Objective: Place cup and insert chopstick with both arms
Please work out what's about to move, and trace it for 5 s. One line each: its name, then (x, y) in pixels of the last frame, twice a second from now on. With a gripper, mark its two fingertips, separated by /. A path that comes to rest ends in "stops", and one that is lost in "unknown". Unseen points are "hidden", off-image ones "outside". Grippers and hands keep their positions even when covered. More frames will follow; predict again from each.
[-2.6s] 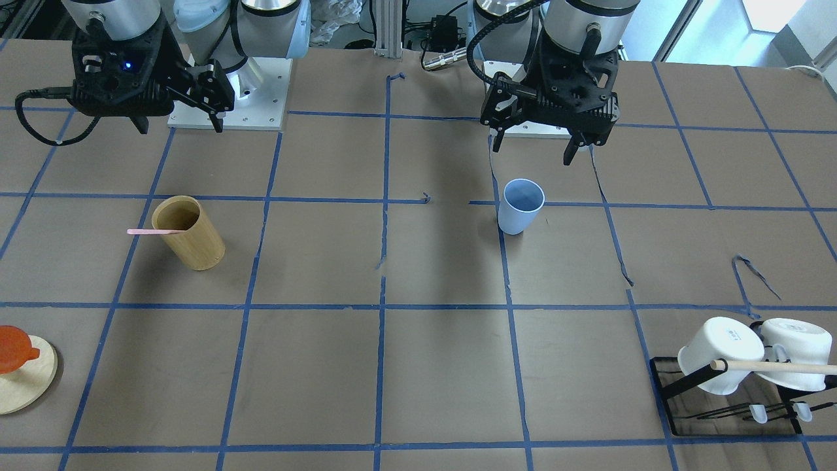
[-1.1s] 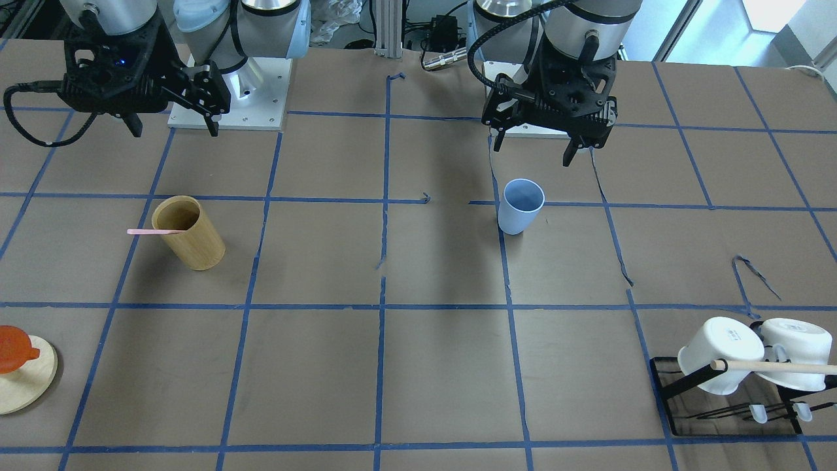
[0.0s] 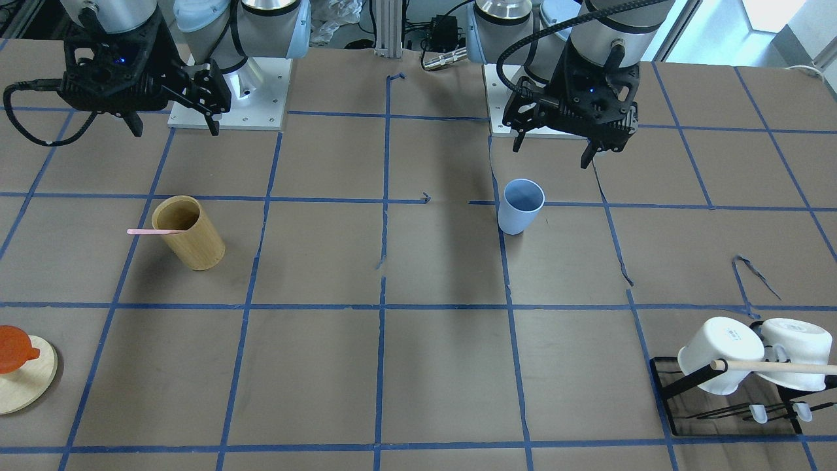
pink chopstick: (162, 232) (162, 232) (162, 232) (162, 232) (162, 232) (162, 232) (162, 232) (162, 232) (162, 231) (163, 224) (152, 209)
robot's left gripper: (580, 162)/(519, 148) (582, 162)/(521, 148) (582, 162)/(521, 148) (582, 162)/(521, 147) (582, 162)/(521, 147) (583, 162)/(521, 148) (582, 161)/(522, 147) (583, 160)/(522, 146) (592, 162)/(532, 147) (594, 161)/(534, 146) (609, 169)/(552, 151)
robot's right gripper: (213, 133)/(144, 133) (210, 136)/(140, 136) (185, 160)/(115, 157) (148, 197)/(84, 190) (162, 222)/(104, 214) (168, 238)/(117, 230) (155, 240)/(133, 236) (147, 239)/(132, 237) (138, 238)/(132, 237) (128, 225)/(122, 224) (92, 189)/(86, 189)

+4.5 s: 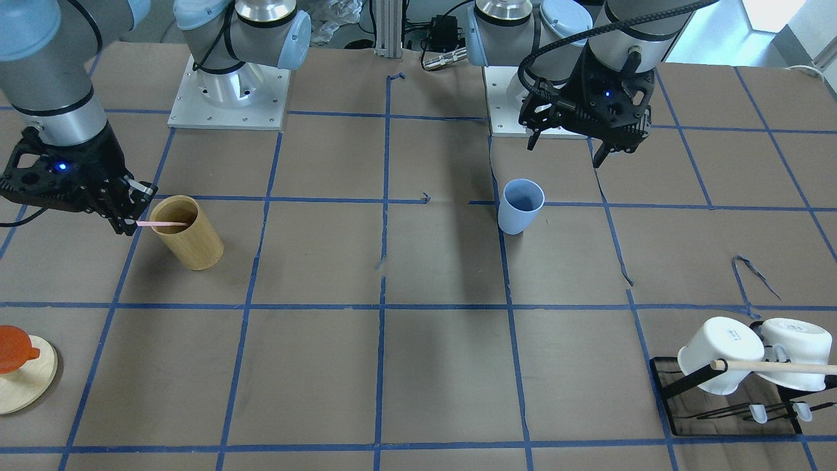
light blue cup: (521, 207) (521, 207) (521, 207) (521, 207) (521, 207) (521, 207) (521, 207) (519, 213) (513, 222) (446, 232) (399, 236)
pink chopstick: (163, 224) (151, 208) (138, 191) (151, 190) (174, 193) (196, 197) stops
robot's left gripper: (594, 162)/(535, 147) (610, 169)/(553, 151) (613, 168)/(556, 149) (606, 167)/(550, 149) (562, 181)/(516, 168) (536, 197)/(492, 187) (525, 197)/(489, 189) (507, 200)/(505, 199) (489, 216)/(487, 216) (420, 236)/(418, 236) (378, 228)/(376, 228)
robot's right gripper: (126, 223)/(120, 222) (89, 187)/(83, 186) (86, 188)/(79, 187) (113, 208)/(107, 208) (158, 205)/(152, 205) (166, 205)/(160, 205) stops

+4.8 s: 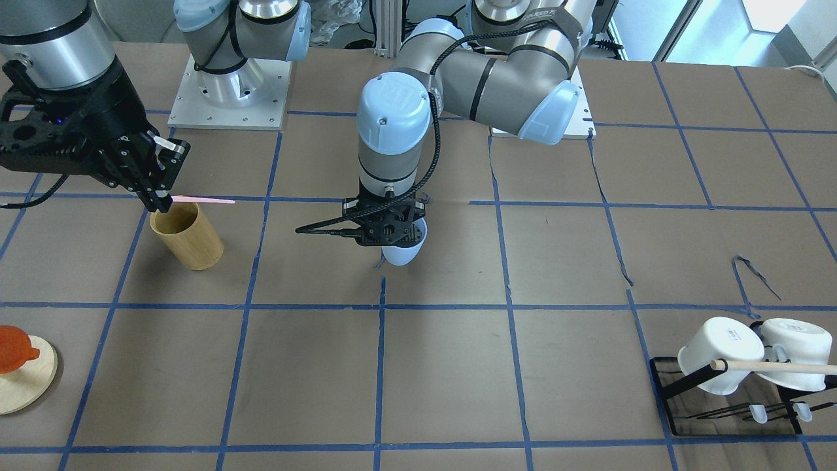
light blue cup: (404, 238) (393, 234) (386, 233) stops
pink chopstick: (197, 199) (197, 199) (197, 199) (202, 201) (233, 213) (272, 217) (319, 212) (366, 206) (371, 206) (368, 221) (365, 235)
robot's left gripper: (388, 232)/(386, 232) (372, 227)/(370, 227) (381, 227)/(363, 228) (405, 226)/(356, 229) (471, 190)/(412, 183) (524, 148)/(461, 137) (553, 148)/(490, 135) (557, 149)/(495, 135) (557, 150)/(494, 137) (565, 155)/(503, 143) (591, 146)/(526, 139)
robot's right gripper: (166, 208)/(160, 207) (166, 207)/(159, 207) (166, 207)/(159, 207) (166, 207)/(160, 207) (169, 208)/(162, 208) (262, 219)/(255, 219) (322, 203)/(316, 202) (353, 188)/(347, 188) (357, 191)/(351, 191) (360, 199)/(354, 198) (369, 202)/(340, 199)

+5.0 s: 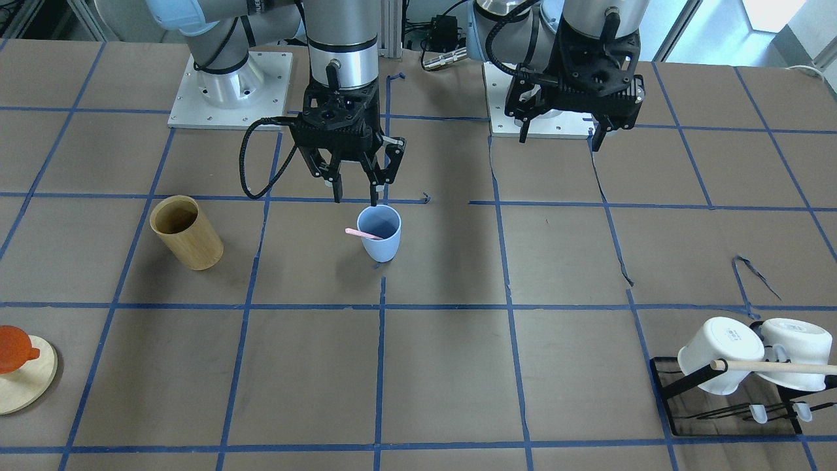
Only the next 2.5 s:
robot's left gripper: (590, 148)/(525, 140) (592, 108)/(529, 109) (591, 106)/(529, 107) (598, 106)/(536, 109) (600, 113)/(540, 117) (610, 120)/(551, 126)
robot's right gripper: (367, 203)/(343, 200) (365, 194)/(303, 188) (298, 191)/(232, 181) (234, 184)/(171, 173) (218, 157)/(154, 146) (217, 148)/(154, 137)

